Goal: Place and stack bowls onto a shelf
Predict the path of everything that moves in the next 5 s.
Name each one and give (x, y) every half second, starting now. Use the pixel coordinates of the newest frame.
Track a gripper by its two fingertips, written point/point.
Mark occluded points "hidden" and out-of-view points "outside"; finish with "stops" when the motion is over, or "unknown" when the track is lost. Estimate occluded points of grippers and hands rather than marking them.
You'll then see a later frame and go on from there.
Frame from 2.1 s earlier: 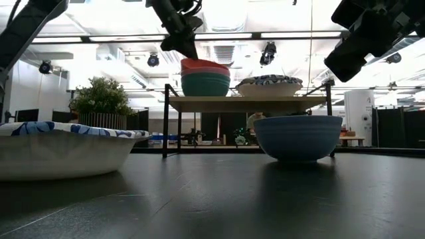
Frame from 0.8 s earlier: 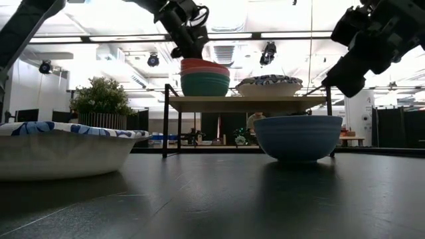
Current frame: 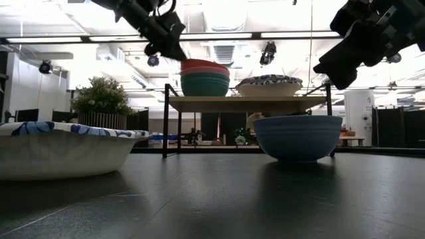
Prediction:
paper bowl with patterned rim: (58, 150) (58, 150) (58, 150) (58, 150) (58, 150) (58, 150) (77, 112) (243, 25) (251, 38) (260, 51) (265, 60)
left gripper: (187, 60)/(185, 60) (191, 59)/(188, 59) (167, 25)/(163, 26) (112, 48)/(120, 43) (58, 104)/(75, 118) (37, 145)/(58, 136) (48, 73)/(58, 70) (227, 11)/(228, 8) (244, 28)/(243, 26) (262, 46)/(259, 45) (264, 51)/(261, 50)
right gripper: (313, 70)/(319, 60) (313, 70)/(318, 60) (319, 65)/(325, 55) (323, 62)/(331, 52) (319, 51)/(328, 41) (318, 50)/(327, 40) (327, 33)/(339, 21) (338, 6)/(353, 1) (339, 11)/(353, 2) (339, 16)/(354, 4) (340, 18)/(354, 5)

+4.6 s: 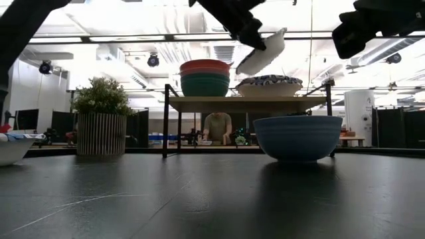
paper bowl with patterned rim: (262, 54) (266, 62) (269, 70) (270, 72) (270, 80) stops
blue plastic bowl: (297, 137) (297, 137) (297, 137) (297, 137) (297, 137) (297, 137) (297, 137) (297, 137) (282, 101) (255, 41) (212, 10)
left gripper: (265, 50)/(262, 48) (263, 52)/(260, 51) (262, 53)/(259, 53) (271, 56)/(267, 55) (272, 54)/(269, 54) (271, 53)/(268, 53) (288, 82)/(288, 78) (301, 119)/(299, 111) outside outside outside
right gripper: (339, 17)/(354, 4) (340, 18)/(354, 5) (340, 19)/(354, 6) (339, 19)/(354, 7) (339, 20)/(353, 8) (339, 21)/(353, 8) (339, 23)/(353, 11) stops

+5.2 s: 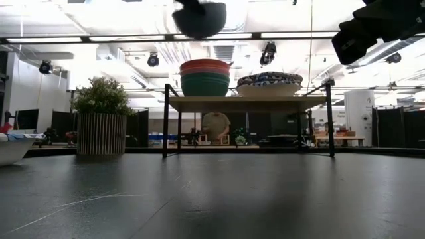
blue plastic bowl: (201, 20) (199, 45) (202, 53) (205, 60) (205, 64) (205, 68) stops
left gripper: (204, 14)/(201, 11) (205, 42)/(201, 39) (207, 47)/(203, 44) (209, 53)/(205, 50) (204, 54)/(201, 52) (200, 54)/(197, 53) (196, 58)/(193, 58) (197, 48)/(194, 47) (132, 28)/(135, 25) (20, 94)/(29, 91) (8, 155)/(15, 137)

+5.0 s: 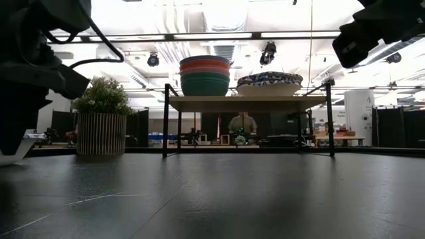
paper bowl with patterned rim: (7, 148) (101, 94) (195, 40) (254, 16) (261, 39) (269, 61) (273, 65) (273, 67) (271, 74) (270, 79) (270, 79)
left gripper: (8, 155)/(15, 137) outside outside outside outside (271, 53)/(268, 50) (253, 35)/(250, 33) (226, 4)/(224, 3) outside (145, 3)/(142, 1) (120, 13)/(118, 12)
right gripper: (339, 28)/(353, 15) (351, 20)/(360, 10) (362, 13)/(366, 4) (369, 8)/(372, 1) (372, 7)/(374, 1) (374, 7)/(377, 1) (350, 11)/(352, 3) (302, 28)/(304, 23) (279, 49)/(282, 51) (289, 42)/(291, 39) (309, 43)/(312, 36)

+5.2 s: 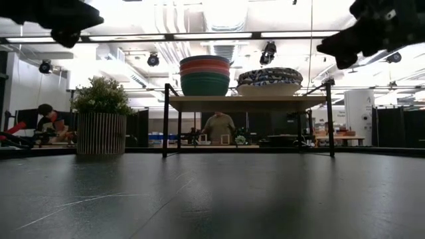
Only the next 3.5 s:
left gripper: (104, 21)/(102, 19) (96, 29)/(95, 27) (104, 58)/(102, 55) (105, 63)/(104, 60) stops
right gripper: (317, 48)/(321, 41) (343, 21)/(351, 12) (349, 34)/(360, 26) (343, 54)/(354, 46) (342, 58)/(353, 49) stops

